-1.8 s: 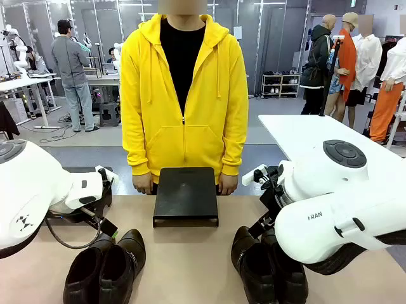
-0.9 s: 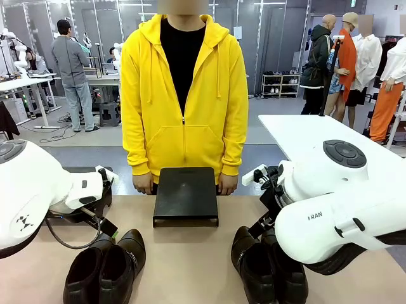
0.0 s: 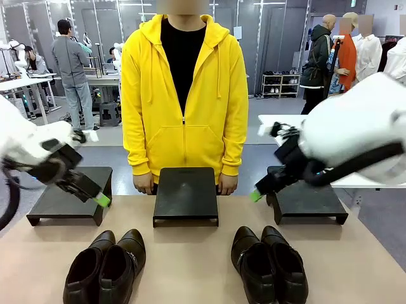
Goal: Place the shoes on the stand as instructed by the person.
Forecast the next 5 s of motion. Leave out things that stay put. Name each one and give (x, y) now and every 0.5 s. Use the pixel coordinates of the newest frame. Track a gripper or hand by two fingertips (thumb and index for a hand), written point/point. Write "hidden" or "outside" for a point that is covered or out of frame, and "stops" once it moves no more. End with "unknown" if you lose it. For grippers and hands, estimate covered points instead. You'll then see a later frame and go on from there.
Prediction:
hand on the left: (152, 190)/(149, 194) (152, 190)/(149, 194) (153, 189)/(150, 194) (146, 169)/(143, 176) (133, 136)/(129, 146) (119, 103)/(115, 117) (101, 134)/(91, 140) (105, 153)/(94, 168) (105, 150)/(94, 165) (108, 146)/(97, 161) (110, 143)/(98, 158)
hand on the right: (220, 191)/(223, 195) (220, 191)/(223, 195) (220, 191)/(224, 195) (223, 192)/(226, 196) (225, 192)/(229, 196) (228, 193)/(232, 197) (215, 191)/(218, 196) (218, 188)/(221, 193) (217, 189)/(220, 194) (228, 189)/(230, 194) (232, 188)/(235, 193)
robot's left gripper: (107, 205)/(90, 199) (25, 179)/(29, 195) outside outside outside outside outside outside outside outside (58, 199)/(23, 207)
robot's right gripper: (273, 191)/(253, 198) (334, 198)/(331, 185) outside outside outside stops

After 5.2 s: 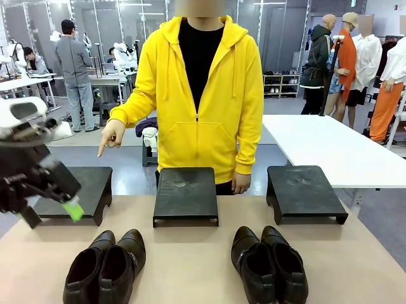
pair of black leather shoes: (105, 268) (105, 268) (105, 268) (105, 268) (105, 268) (105, 268) (105, 267) (87, 241) (64, 215) (59, 215) (51, 198)
hand on the left: (110, 142)/(98, 157) (103, 144)/(91, 157) (99, 145)/(87, 159) (96, 146)/(85, 161) (96, 146)/(85, 160) (98, 146)/(87, 161) (99, 146)/(89, 161) (99, 145)/(89, 161) (99, 145)/(88, 160) (99, 144)/(89, 160) (101, 142)/(91, 158)
hand on the right: (233, 188)/(235, 193) (218, 190)/(221, 195) stops
robot's left gripper: (76, 217)/(39, 224) (104, 246)/(65, 248) (120, 250)/(82, 253) (121, 259)/(85, 260) (109, 277)/(99, 278) (104, 281)/(104, 281) (105, 279)/(102, 279) (89, 249)/(86, 249) (57, 218)/(55, 218) (56, 223)/(53, 223) (46, 210)/(43, 210)

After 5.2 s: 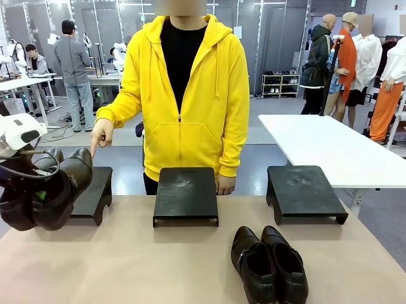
pair of black leather shoes: (46, 189) (54, 179) (60, 178) (65, 179) (66, 183) (66, 188) stops
hand on the left: (101, 141)/(92, 158) (103, 138)/(93, 153) (101, 134)/(90, 146) (96, 132)/(83, 145) (96, 134)/(84, 147) (99, 135)/(88, 148) (122, 148)/(115, 156) (149, 170)/(146, 174) (162, 181)/(159, 185) (173, 182)/(169, 187) (170, 184)/(167, 188)
hand on the right: (217, 190)/(220, 195) (218, 191)/(221, 195) (217, 191)/(220, 195) (216, 191)/(219, 195) (216, 191)/(219, 195) (216, 191)/(219, 195) (218, 191)/(221, 195) (223, 190)/(225, 195) (230, 189)/(232, 194) (240, 187)/(242, 192) (238, 187)/(240, 192)
robot's left gripper: (42, 199)/(40, 198) (48, 186)/(46, 186) (56, 185)/(54, 185) (61, 187)/(59, 187) (67, 188)/(55, 188) (69, 183)/(51, 182) (72, 181)/(46, 180) (72, 182)/(46, 181) (72, 182)/(46, 181) (71, 173)/(46, 174) (17, 152)/outside

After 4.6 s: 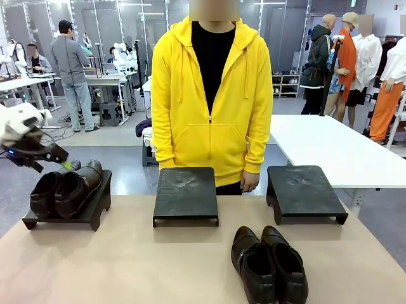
hand on the left: (175, 182)/(172, 187) (169, 184)/(166, 189) (162, 185)/(159, 190) (157, 186)/(153, 190) (146, 166)/(141, 171) (138, 116)/(136, 125) (163, 137)/(162, 151) (171, 147)/(170, 164) (173, 146)/(172, 164) (174, 146)/(172, 163) (177, 145)/(174, 161)
hand on the right: (242, 187)/(244, 192) (237, 187)/(239, 192) (232, 188)/(234, 193) (226, 187)/(229, 192) (220, 184)/(223, 189) (216, 183)/(219, 188) (218, 184)/(221, 189) (221, 186)/(224, 191) (222, 187)/(224, 192) (228, 186)/(230, 192) (236, 187)/(238, 192)
robot's left gripper: (67, 167)/(42, 169) outside outside outside stops
robot's right gripper: outside outside outside outside outside outside outside outside outside outside outside/(395, 152)

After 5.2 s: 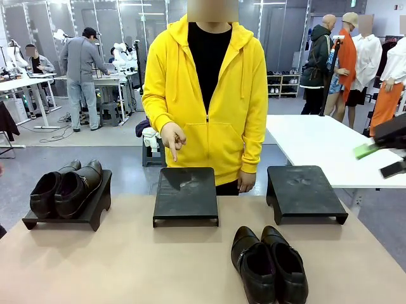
pair of black leather shoes: (270, 266) (270, 266) (270, 266) (270, 266) (270, 266) (270, 266) (270, 266) (270, 261) (251, 225) (227, 182) (211, 166)
hand on the left: (179, 144)/(176, 161) (174, 142)/(173, 158) (171, 141)/(170, 157) (168, 141)/(168, 157) (167, 141)/(167, 158) (169, 142)/(169, 158) (168, 141)/(168, 158) (168, 141)/(168, 157) stops
hand on the right: (239, 187)/(240, 192) (228, 189)/(230, 194) (219, 187)/(222, 192) (219, 185)/(222, 189) (219, 185)/(221, 189) (219, 185)/(221, 190) (218, 185)/(221, 190) (218, 185)/(221, 190) outside outside outside
robot's right gripper: (379, 175)/(354, 156) (321, 208)/(288, 201) (295, 234)/(261, 235) (290, 251)/(256, 255) (288, 261)/(255, 265) (275, 276)/(268, 277) (271, 274)/(270, 274) (272, 269)/(269, 269) (274, 224)/(272, 224) (242, 173)/(240, 173) (209, 168)/(206, 169)

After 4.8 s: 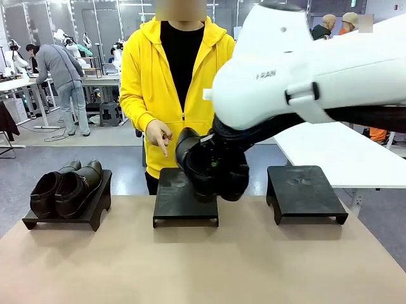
pair of black leather shoes: (213, 164) (208, 168) (204, 172) (199, 176) (190, 172) (187, 174) (184, 176) (185, 179) (185, 182) stops
hand on the left: (166, 141)/(167, 157) (162, 142)/(163, 159) (158, 144)/(159, 161) (157, 144)/(158, 161) (154, 143)/(154, 160) (153, 142)/(153, 158) (153, 141)/(153, 157) (155, 141)/(156, 157) (157, 142)/(158, 157) (158, 142)/(160, 156) (152, 164)/(150, 173)
robot's right gripper: (216, 166)/(214, 167) (209, 171)/(207, 171) (209, 174)/(206, 174) (204, 179)/(201, 180) (192, 175)/(190, 176) (188, 175)/(185, 175) (184, 179)/(182, 179) (185, 185)/(184, 185) (186, 188)/(184, 188) (193, 182)/(176, 182) (195, 176)/(173, 177)

